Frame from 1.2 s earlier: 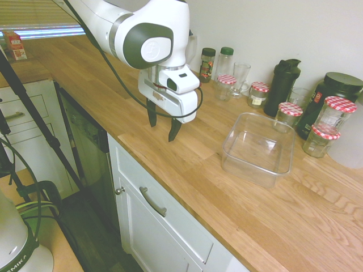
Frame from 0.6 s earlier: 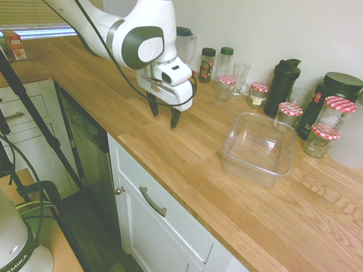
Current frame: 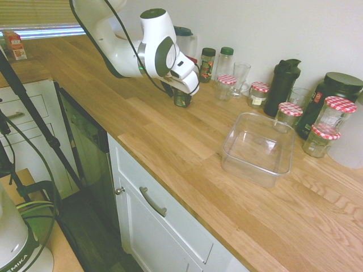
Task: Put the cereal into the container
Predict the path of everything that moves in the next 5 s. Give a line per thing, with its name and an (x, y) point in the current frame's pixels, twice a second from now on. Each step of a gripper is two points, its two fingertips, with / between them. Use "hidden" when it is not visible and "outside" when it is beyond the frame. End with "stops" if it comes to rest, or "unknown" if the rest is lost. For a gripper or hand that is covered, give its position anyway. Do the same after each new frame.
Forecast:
green oatmeal cereal cup: (183, 96) (184, 95) (184, 95) (183, 94) (190, 85) (218, 73) (260, 83) (266, 114) (261, 134) (259, 140) (259, 142)
gripper: (187, 105)/(172, 96) (190, 102)/(175, 94) (191, 97)/(176, 90) (190, 95)/(174, 89) (192, 89)/(179, 83) (227, 66)/(213, 62) (263, 85)/(246, 78) (274, 118)/(258, 107) (263, 141)/(249, 129) (260, 144)/(247, 132) (262, 149)/(248, 136)

